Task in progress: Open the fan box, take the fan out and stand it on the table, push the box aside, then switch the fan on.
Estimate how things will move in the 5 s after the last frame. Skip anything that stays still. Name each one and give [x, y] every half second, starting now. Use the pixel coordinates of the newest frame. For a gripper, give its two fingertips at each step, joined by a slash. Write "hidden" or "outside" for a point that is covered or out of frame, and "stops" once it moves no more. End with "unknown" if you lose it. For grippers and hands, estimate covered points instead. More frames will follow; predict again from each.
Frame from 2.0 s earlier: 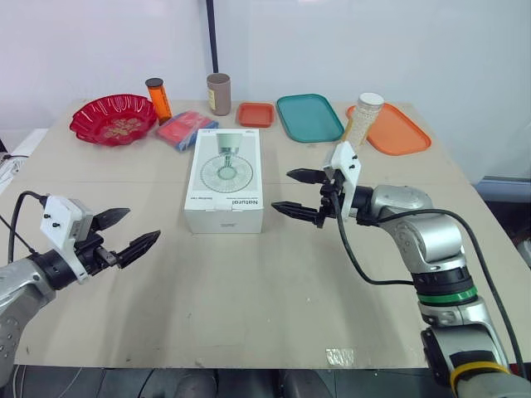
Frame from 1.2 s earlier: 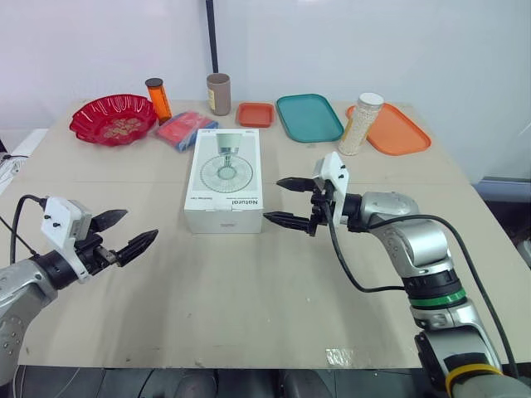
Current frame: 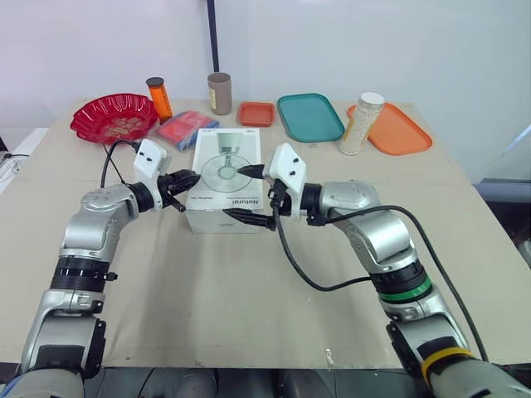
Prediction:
white fan box: [226, 182] [227, 182] [227, 182] [228, 182] [228, 182] [229, 182] [225, 183] [224, 193] stops
left gripper: [196, 172]/[201, 176] [202, 172]/[207, 176] [208, 175]/[213, 179] [211, 178]/[216, 183] [212, 179]/[217, 184] [213, 180]/[218, 185] [211, 182]/[216, 187] [210, 184]/[214, 189] [205, 187]/[209, 193] [194, 180]/[198, 186] [192, 181]/[196, 187]
right gripper: [237, 170]/[222, 211] [231, 182]/[221, 221] [231, 177]/[220, 215] [234, 175]/[222, 211] [239, 168]/[225, 202] [248, 156]/[230, 186] [258, 199]/[246, 233] [257, 242]/[254, 282] [269, 234]/[260, 266] [264, 228]/[253, 260] [251, 225]/[245, 263]

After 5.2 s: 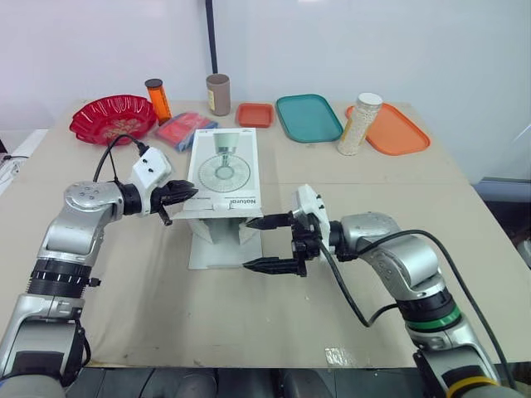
left gripper: [194, 184]/[198, 190] [196, 186]/[200, 191] [199, 187]/[201, 192] [202, 187]/[205, 192] [206, 187]/[209, 192] [210, 187]/[213, 192] [207, 187]/[211, 192] [203, 188]/[207, 193] [198, 188]/[202, 193] [195, 187]/[198, 192] [191, 187]/[194, 191]
right gripper: [246, 224]/[242, 265] [242, 210]/[234, 245] [239, 196]/[225, 225] [238, 201]/[227, 223] [238, 211]/[231, 225] [238, 221]/[236, 227] [248, 218]/[247, 222] [261, 212]/[259, 216] [263, 208]/[262, 212] [252, 209]/[251, 213] [240, 209]/[239, 213]

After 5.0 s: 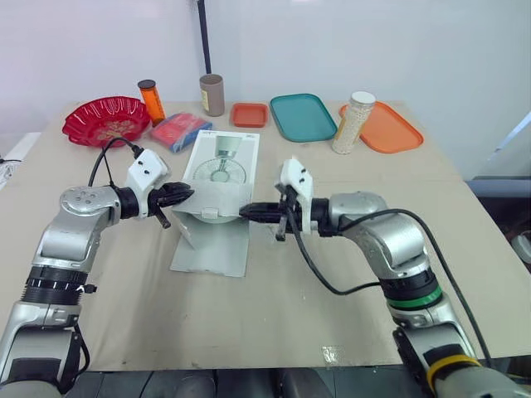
white fan box: [217, 200] [217, 200] [217, 200] [217, 200] [217, 200] [219, 200] [226, 200] [233, 201] [239, 201] [239, 201] [235, 199]
left gripper: [191, 187]/[194, 191] [181, 195]/[184, 199] [170, 203]/[174, 208] [160, 211]/[164, 216] [171, 205]/[174, 210] [182, 202]/[184, 207] [189, 211]/[192, 215] [196, 220]/[201, 224] [203, 227]/[208, 231] [209, 229]/[214, 232] [209, 218]/[213, 221]
right gripper: [240, 209]/[239, 213] [239, 203]/[238, 207] [238, 197]/[237, 201] [237, 192]/[236, 195] stops

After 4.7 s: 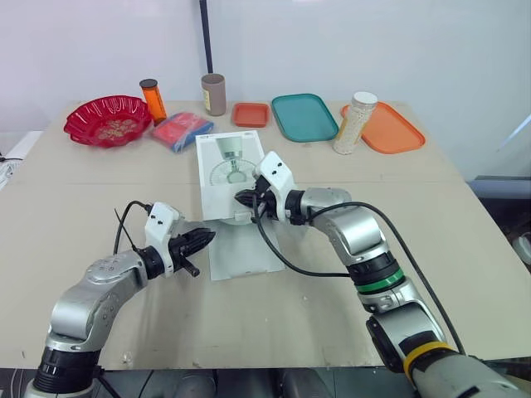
left gripper: [211, 230]/[216, 233] [207, 211]/[212, 213] [203, 226]/[208, 229] [212, 233]/[229, 232] [217, 224]/[231, 223] [222, 215]/[232, 213] [227, 206]/[234, 204] [228, 209]/[233, 208] [225, 220]/[229, 219] [228, 213]/[233, 212] [233, 206]/[238, 204]
right gripper: [236, 194]/[234, 197] [236, 194]/[235, 197] [237, 194]/[236, 197] [241, 193]/[240, 197] [244, 192]/[243, 196] [247, 192]/[246, 195] stops

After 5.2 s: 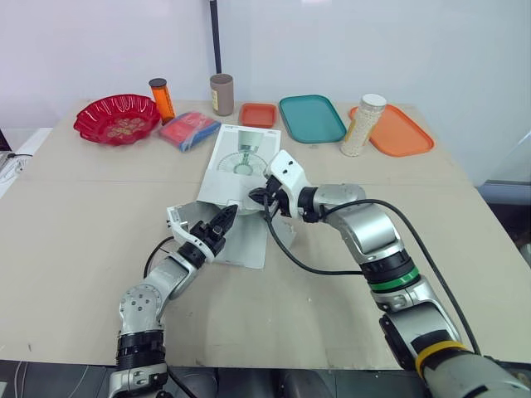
left gripper: [233, 206]/[238, 205] [234, 208]/[239, 206] [234, 209]/[239, 208] [235, 211]/[240, 210] [234, 216]/[239, 216] [230, 220]/[235, 220] [227, 226]/[232, 225] [229, 224]/[234, 224] [231, 217]/[236, 216] [232, 212]/[237, 211] [228, 204]/[233, 203]

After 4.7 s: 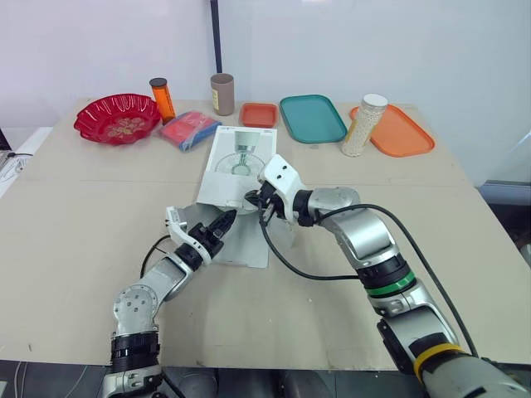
left gripper: [231, 211]/[236, 210] [227, 200]/[231, 199] [229, 217]/[233, 216] [233, 212]/[237, 211] [235, 207]/[240, 207] [235, 207]/[240, 207] [235, 200]/[240, 200] [235, 194]/[240, 194] [236, 188]/[241, 188] [236, 196]/[243, 198] [234, 196]/[241, 198]
right gripper: [246, 194]/[244, 197] [245, 196]/[243, 199] [244, 197]/[242, 200] [244, 197]/[243, 200] [248, 195]/[246, 198] [259, 183]/[258, 187] stops

